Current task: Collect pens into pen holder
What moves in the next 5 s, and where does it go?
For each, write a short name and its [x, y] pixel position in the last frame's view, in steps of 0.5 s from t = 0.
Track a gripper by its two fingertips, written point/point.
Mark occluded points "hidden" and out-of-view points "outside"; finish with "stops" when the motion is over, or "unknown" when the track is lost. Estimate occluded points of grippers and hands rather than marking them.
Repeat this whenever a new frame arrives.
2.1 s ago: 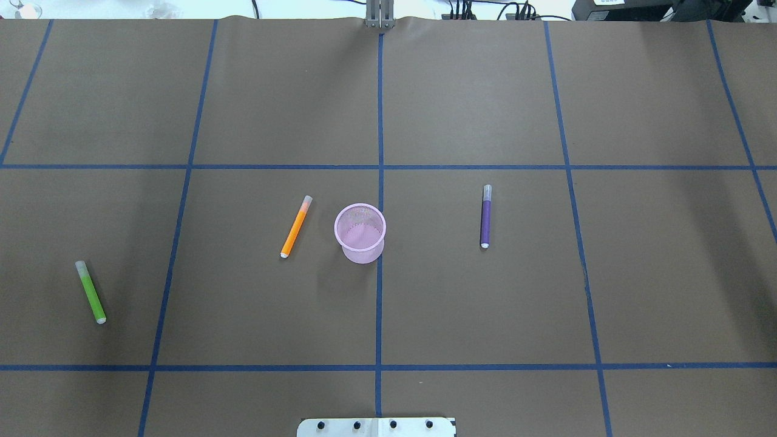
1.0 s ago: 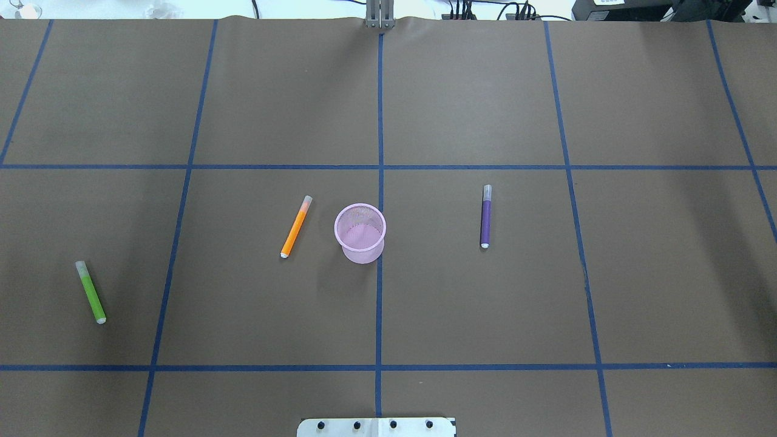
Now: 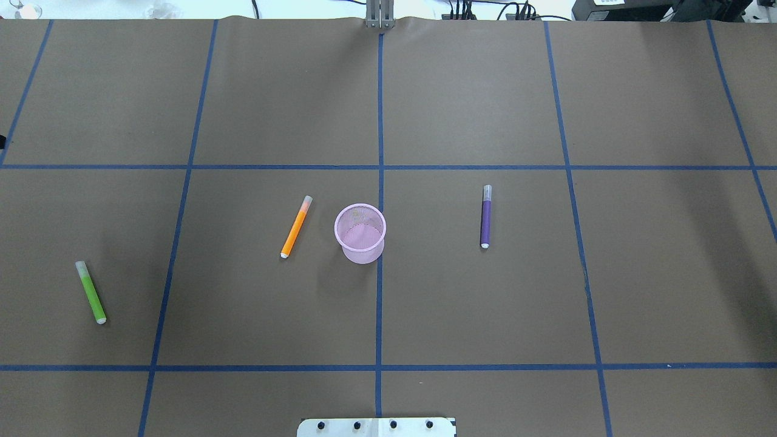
green pen: [91, 293] [91, 293] [91, 293] [91, 293] [91, 293] [91, 293] [91, 293] [91, 293] [91, 293] [91, 293] [97, 266]
robot's left gripper: outside [3, 206]/[52, 194] [42, 258]/[92, 242] [55, 274]/[105, 259] [59, 280]/[108, 266] [66, 279]/[107, 267] [72, 279]/[100, 271] [74, 280]/[98, 272] [74, 280]/[96, 273] [76, 280]/[94, 274] [83, 277]/[92, 275]

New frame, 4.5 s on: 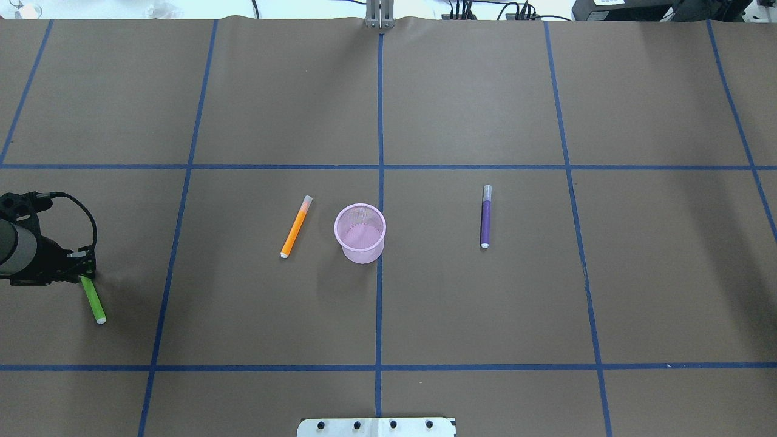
green pen: [91, 293] [97, 265] [103, 238] [128, 195] [171, 138] [200, 115] [221, 112] [228, 111] stops
robot's left gripper: [76, 280]/[94, 274] [83, 277]/[92, 275] [93, 250]/[101, 247] [117, 153]/[125, 150] [161, 98]/[169, 95] [201, 91]/[210, 88] [219, 89]/[227, 86] stops

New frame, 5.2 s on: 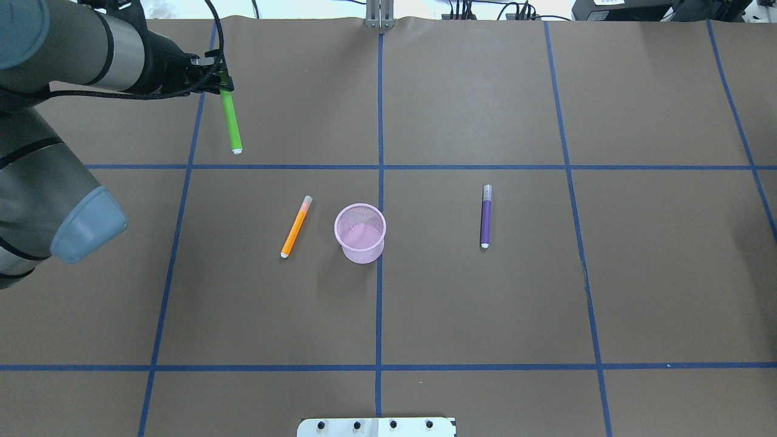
green pen: [229, 110] [229, 110] [244, 112] [273, 121] [320, 153] [352, 177] [358, 185] [361, 197] [363, 208] [365, 219] [365, 223]
robot's left gripper: [222, 88]/[231, 86] [222, 88]/[231, 86] [223, 88]/[231, 85] [267, 95]/[276, 94] [312, 133]/[321, 132] [347, 155]/[357, 155] [350, 159]/[359, 159] [354, 174]/[363, 174] [351, 185]/[360, 185] [338, 187]/[368, 187] [328, 193]/[376, 194]

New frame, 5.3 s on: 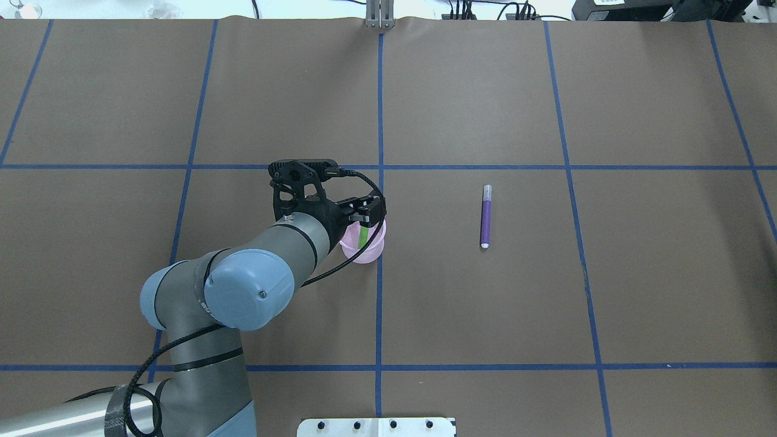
yellow pen: hidden hidden hidden hidden [754, 55] [685, 61] [630, 68] [598, 82] [586, 84] [582, 83] [578, 83]
robot's left gripper: [327, 194]/[375, 195] [320, 189]/[368, 192] [285, 174]/[331, 181] [267, 182]/[311, 191] [268, 191]/[310, 201] [276, 197]/[315, 207] [283, 206]/[318, 215] [289, 213]/[319, 221] [295, 217]/[315, 222] [294, 218]/[313, 223] [298, 219]/[309, 222]
robot's right gripper: outside outside outside outside [761, 31]/[767, 30] [690, 44]/[696, 43] [629, 52]/[635, 51] [596, 67]/[602, 66] [586, 68]/[592, 67] [580, 67]/[586, 66] [579, 67]/[585, 66]

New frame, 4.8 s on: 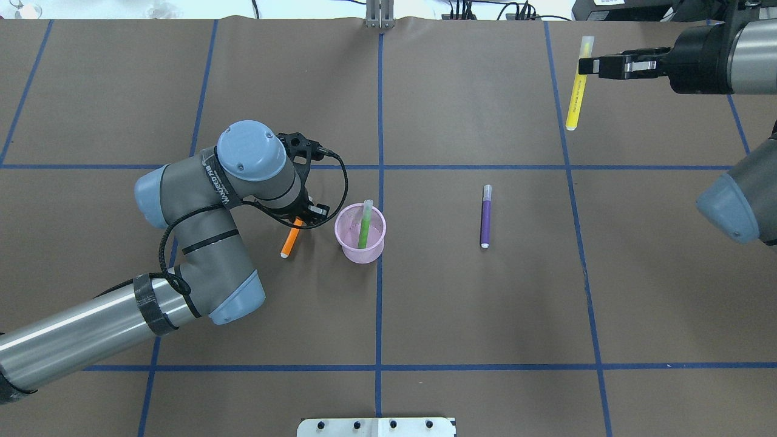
orange pen: [296, 227] [297, 222] [285, 187] [250, 149] [237, 136] [235, 135] [234, 135] [234, 129] [234, 107] [253, 86] [300, 114]
yellow pen: [579, 83] [572, 82] [536, 81] [439, 127] [381, 158] [354, 184] [352, 208] [357, 223] stops
robot's left gripper: [295, 219]/[312, 223] [301, 218]/[309, 220] [286, 177]/[294, 178] [250, 138]/[258, 139] [238, 128]/[246, 128] [237, 128]/[245, 128] [236, 128]/[245, 128] [236, 123]/[245, 124] [234, 99]/[243, 99] [249, 68]/[259, 67] [297, 107]/[307, 107]
robot's right gripper: [579, 67]/[585, 66] [577, 67]/[582, 66] [533, 62]/[539, 61] [431, 110]/[438, 108] [370, 147]/[378, 145] [346, 171]/[354, 168] [346, 197]/[354, 194] [336, 210]/[357, 201] [352, 193]/[400, 177] [449, 171]/[498, 167] [509, 161]/[559, 165]

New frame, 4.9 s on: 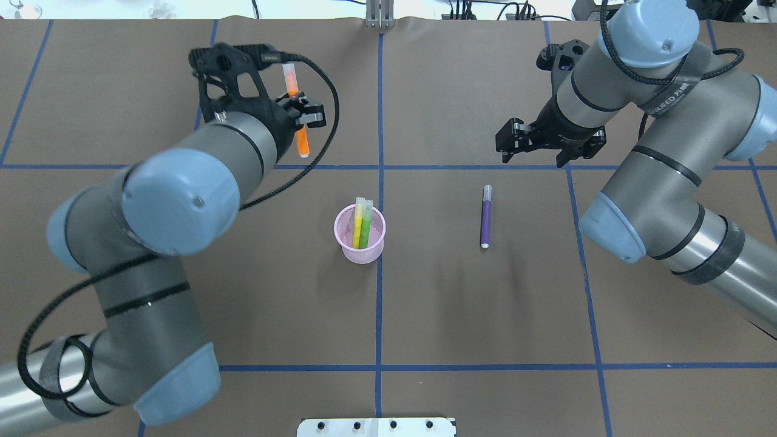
orange pen: [296, 109] [324, 138] [344, 160] [351, 172] [355, 189] [357, 202] [355, 212] [356, 223] stops
robot's left gripper: [291, 99]/[301, 98] [317, 127]/[327, 127] [342, 150]/[351, 151] [346, 154]/[354, 156] [350, 170]/[358, 172] [356, 189]/[364, 190] [351, 192]/[359, 194] [346, 192]/[367, 196] [313, 186]/[358, 199] [272, 174]/[315, 188] [265, 171]/[308, 185]
robot's right gripper: [504, 161]/[554, 164] [518, 166]/[567, 171] [517, 167]/[566, 173] [518, 167]/[566, 172] [518, 170]/[566, 176] [511, 183]/[558, 188] [503, 190]/[550, 194] [496, 192]/[541, 195] [481, 187]/[525, 191] [471, 198]/[514, 201] [470, 202]/[508, 204]

